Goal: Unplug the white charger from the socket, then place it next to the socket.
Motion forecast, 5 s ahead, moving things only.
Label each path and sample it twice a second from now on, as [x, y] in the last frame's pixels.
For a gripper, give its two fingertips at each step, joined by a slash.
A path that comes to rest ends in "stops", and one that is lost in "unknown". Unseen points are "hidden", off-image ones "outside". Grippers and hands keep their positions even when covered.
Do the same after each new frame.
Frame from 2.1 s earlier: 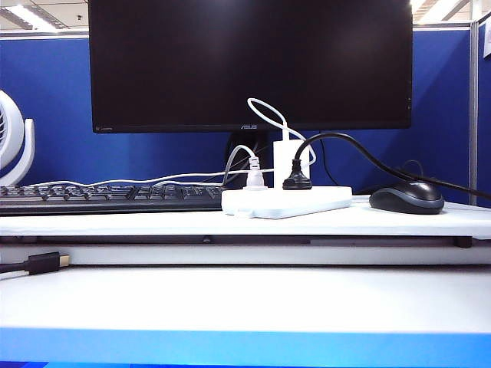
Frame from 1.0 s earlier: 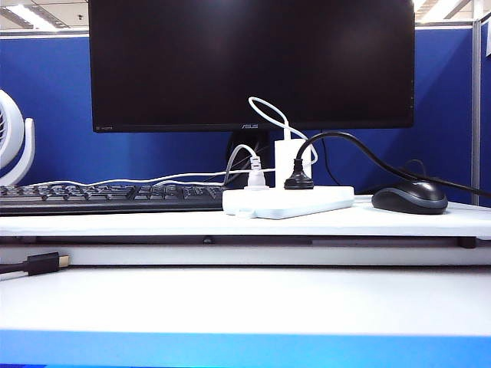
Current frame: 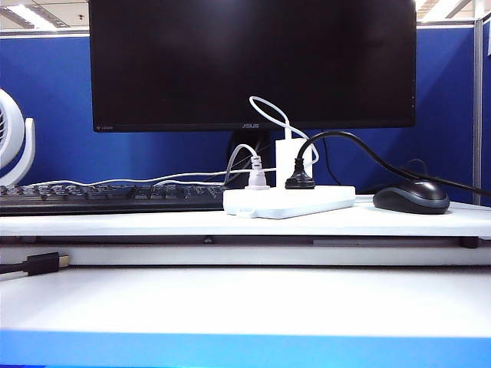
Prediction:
robot's left gripper: outside [188, 46]/[188, 46] [215, 83]/[215, 83] [215, 95]/[215, 95] [216, 101]/[216, 101] [237, 107]/[237, 107] [261, 145]/[261, 145] [272, 171]/[272, 171] [277, 189]/[277, 189] [283, 189]/[283, 189] [286, 191]/[286, 191]
robot's right gripper: outside [321, 27]/[323, 28] [284, 89]/[306, 97] [274, 133]/[297, 138] [275, 148]/[297, 153] [279, 156]/[296, 158] [280, 156]/[293, 158] [278, 155]/[291, 157] [277, 154]/[290, 157] [272, 155]/[285, 156] [272, 155]/[285, 156]

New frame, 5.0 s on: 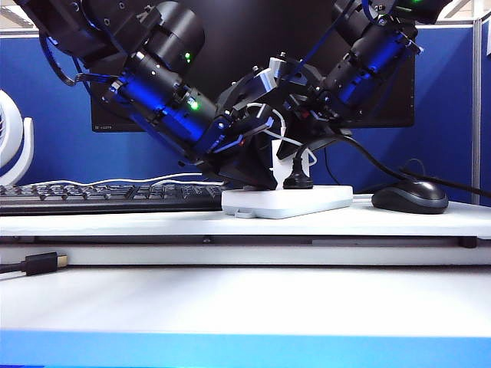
white charger: [291, 163] [292, 163] [294, 161] [295, 158] [294, 155] [294, 153] [295, 147] [292, 144] [262, 100] [295, 106] [321, 98]
white power strip: [287, 201] [287, 201] [288, 199] [290, 198] [290, 196] [289, 195] [290, 191] [290, 191] [288, 200] stops
robot's left gripper: [286, 191]/[286, 191] [288, 193]/[288, 193] [288, 193]/[288, 193] [289, 192]/[289, 192] [289, 192]/[289, 192] [289, 192]/[289, 192] [290, 192]/[290, 192] [291, 192]/[291, 192] [290, 196]/[290, 196] [291, 195]/[291, 195] [279, 166]/[279, 166]
robot's right gripper: [272, 155]/[285, 156] [273, 154]/[286, 155] [275, 152]/[288, 154] [279, 147]/[292, 149] [277, 143]/[290, 146] [275, 139]/[287, 142] [276, 133]/[288, 136] [273, 132]/[285, 134] [251, 91]/[262, 96] [278, 110]/[290, 113] [322, 80]/[336, 86]

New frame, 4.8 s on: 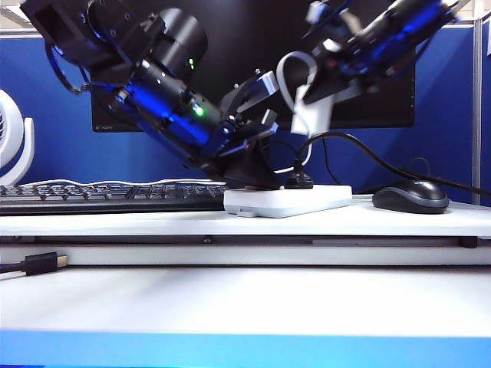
white charger: [312, 110] [329, 87] [348, 83] [365, 94] [358, 152] [350, 177] [347, 180] [345, 184] [350, 191] [354, 197] [354, 197]
robot's left gripper: [289, 192]/[289, 192] [270, 93]/[270, 93] [227, 12]/[227, 12] [223, 5]/[223, 5] [223, 6]/[223, 6] [223, 7]/[223, 7] [223, 8]/[223, 8] [223, 8]/[223, 8] [223, 8]/[223, 8] [223, 8]/[223, 8] outside
robot's right gripper: [303, 99]/[316, 103] [326, 69]/[340, 78] [331, 52]/[345, 69] [354, 76]/[374, 94] [346, 147]/[367, 164] [334, 168]/[354, 184] [336, 170]/[357, 187] [326, 162]/[371, 196] [335, 141]/[378, 171] [367, 119]/[372, 122] outside

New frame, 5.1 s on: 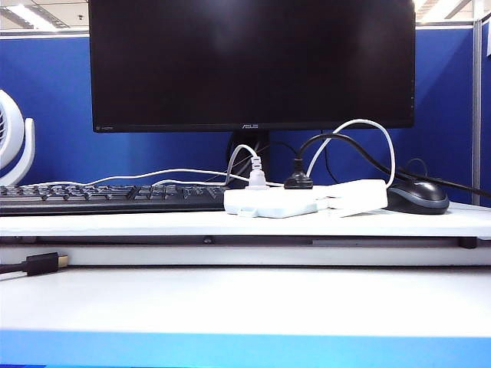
robot's left gripper: outside outside [3, 14]/[3, 14] [20, 168]/[20, 168] [22, 200]/[22, 200] [19, 217]/[19, 217] [18, 219]/[18, 219] [18, 219]/[18, 219] outside outside outside

